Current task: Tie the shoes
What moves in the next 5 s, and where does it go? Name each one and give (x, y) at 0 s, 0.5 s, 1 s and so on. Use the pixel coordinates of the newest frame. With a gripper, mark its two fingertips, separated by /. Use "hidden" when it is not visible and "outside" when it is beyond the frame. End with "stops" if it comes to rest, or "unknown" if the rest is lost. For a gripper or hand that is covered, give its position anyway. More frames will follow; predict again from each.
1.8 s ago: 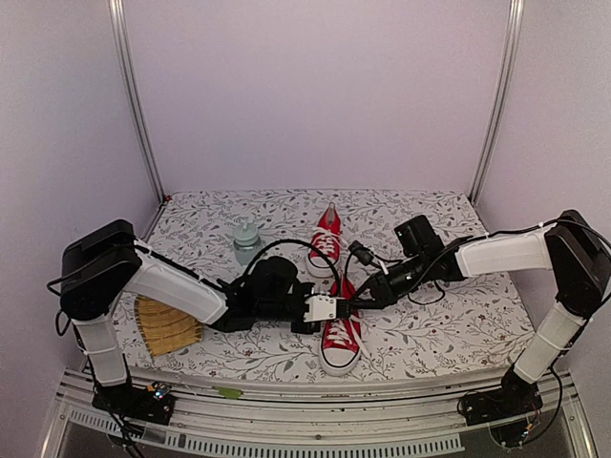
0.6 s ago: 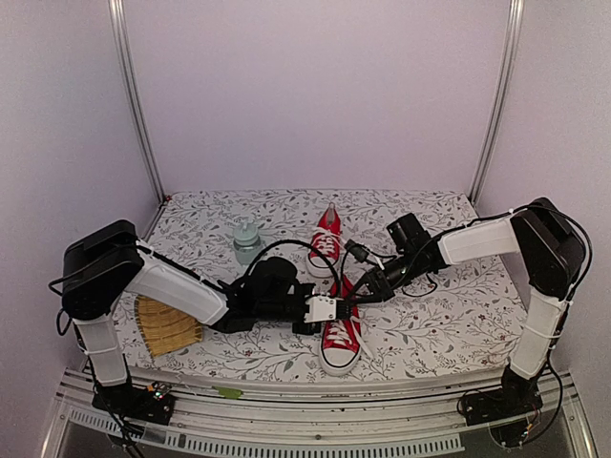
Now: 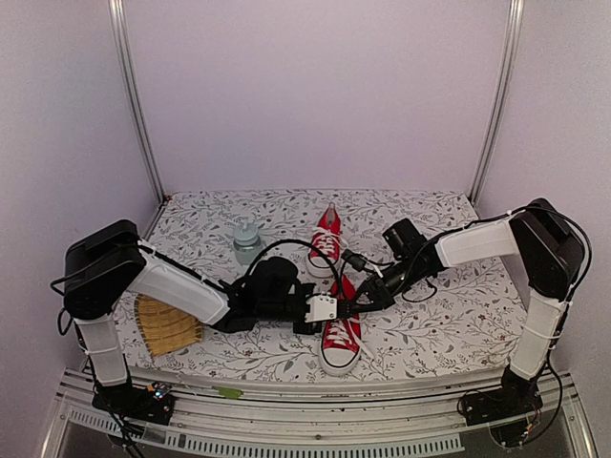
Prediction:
robot's left gripper: (341, 309)/(341, 309) (340, 309)/(340, 309) (340, 308)/(340, 308) (340, 303)/(340, 303) (332, 296)/(331, 314) (334, 282)/(334, 300) (335, 292)/(335, 292) (325, 300)/(325, 300) (319, 309)/(319, 309) (314, 303)/(314, 303) (307, 306)/(307, 306)
robot's right gripper: (346, 312)/(346, 311) (345, 314)/(345, 312) (343, 316)/(343, 315) (344, 310)/(344, 310) (344, 308)/(344, 307) (343, 307)/(343, 307) (343, 308)/(343, 308) (345, 301)/(346, 301) (358, 307)/(358, 306) (364, 309)/(364, 309) (363, 303)/(363, 303)

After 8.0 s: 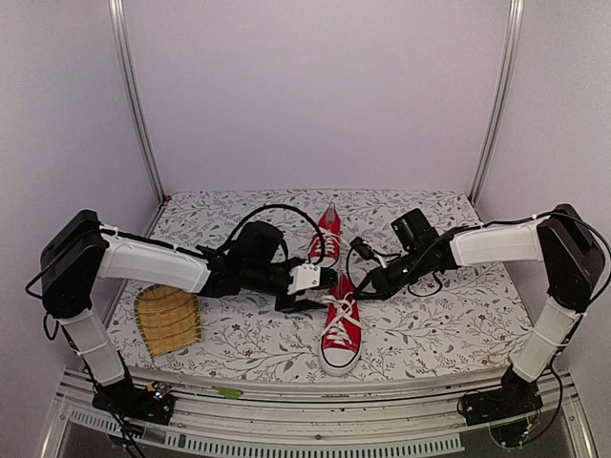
robot's left gripper: (326, 282)/(325, 306) (326, 300)/(326, 300) (309, 315)/(309, 315) stops
robot's right gripper: (355, 296)/(355, 296) (355, 296)/(355, 296) (360, 307)/(360, 307) (363, 312)/(363, 312) (357, 300)/(362, 296) (353, 316)/(360, 307) (358, 325)/(358, 324) (365, 340)/(366, 339) (356, 279)/(363, 276) (361, 292)/(363, 276) (352, 312)/(347, 294)

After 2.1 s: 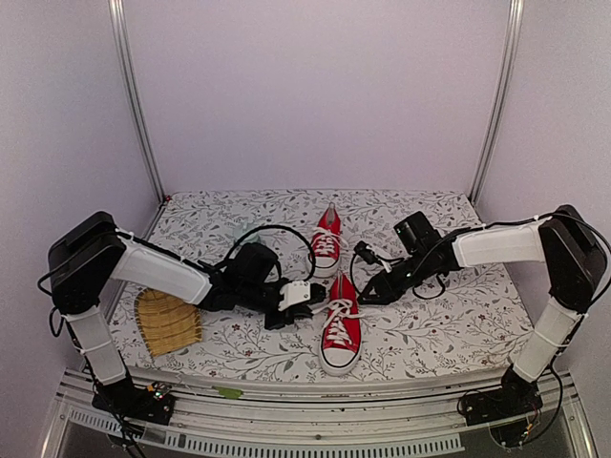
robot's right gripper: (359, 301)/(365, 296) (353, 322)/(360, 313) (361, 328)/(362, 328) (365, 344)/(369, 339) (352, 281)/(359, 277) (359, 293)/(359, 276) (350, 310)/(344, 293) (344, 311)/(343, 310) (350, 313)/(350, 312) (356, 315)/(356, 314) (364, 316)/(364, 316)

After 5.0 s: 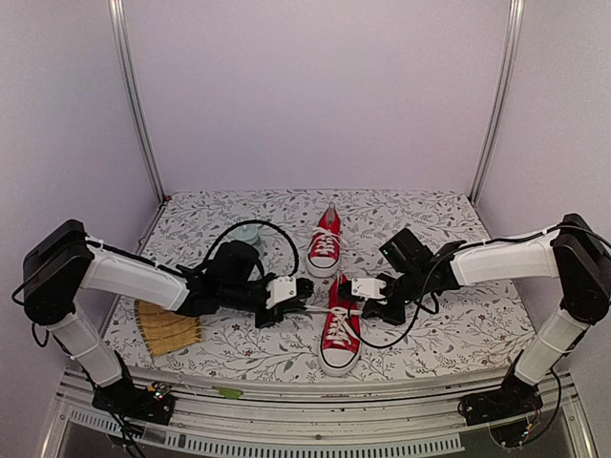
robot's left gripper: (303, 308)/(303, 308) (299, 306)/(299, 306) (300, 291)/(301, 310) (329, 321)/(328, 344) (334, 325)/(334, 326) (318, 322)/(318, 323) (311, 320)/(311, 321) (282, 227)/(306, 265) (323, 229)/(336, 254) (346, 286)/(350, 318) (346, 297)/(355, 327)
robot's right gripper: (363, 316)/(363, 315) (363, 317)/(363, 317) (359, 318)/(360, 317) (359, 318)/(359, 318) (359, 318)/(359, 318) (359, 309)/(360, 294) (403, 206)/(431, 172) (386, 169)/(416, 133) (403, 125)/(422, 114) (374, 282)/(383, 285) (359, 301)/(367, 304)

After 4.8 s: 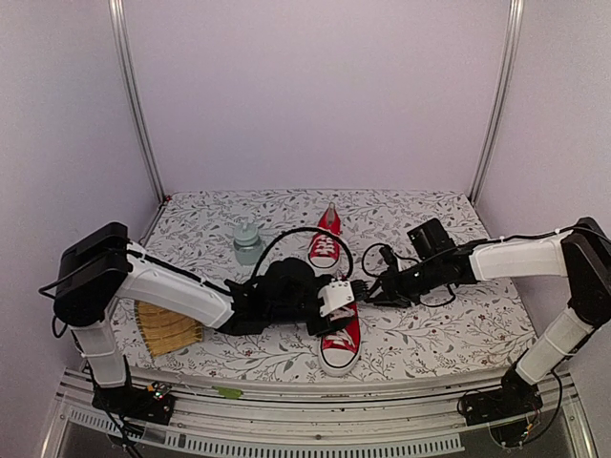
robot's left gripper: (346, 290)/(354, 318) (350, 297)/(357, 321) (342, 304)/(349, 323) (334, 307)/(339, 319) (334, 305)/(338, 317) (333, 306)/(338, 317) (334, 301)/(341, 320) (339, 310)/(340, 313) (332, 313)/(332, 313) (332, 307)/(332, 308) (332, 308)/(332, 308)
robot's right gripper: (365, 299)/(373, 303) (356, 306)/(363, 309) (354, 310)/(360, 313) (351, 309)/(355, 312) (347, 305)/(351, 308) (347, 312)/(349, 314) (350, 304)/(350, 304) (355, 296)/(357, 297) (350, 301)/(354, 305) (344, 298)/(348, 303) (340, 303)/(344, 309)

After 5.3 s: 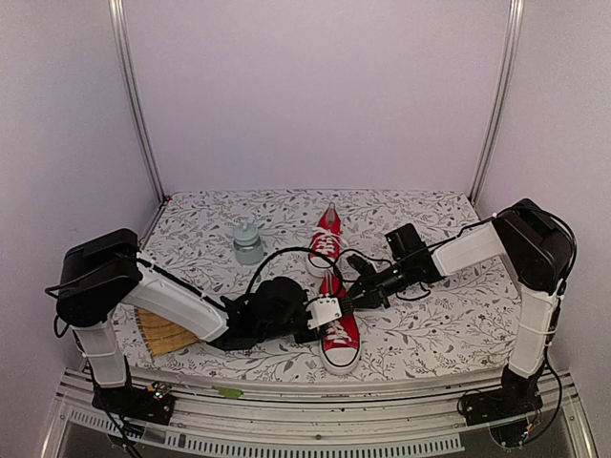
robot's left gripper: (332, 308)/(332, 308) (329, 299)/(333, 315) (308, 280)/(311, 302) (317, 299)/(314, 325) (317, 306)/(317, 306) (321, 301)/(321, 301) (317, 297)/(317, 297) (308, 286)/(316, 317) (321, 325)/(329, 343) (321, 330)/(322, 330) (309, 335)/(309, 335)
robot's right gripper: (340, 304)/(341, 305) (343, 306)/(343, 306) (345, 304)/(345, 304) (345, 305)/(346, 305) (345, 297)/(345, 297) (350, 285)/(350, 285) (350, 284)/(350, 284) (348, 291)/(348, 291) (346, 294)/(346, 294) stops

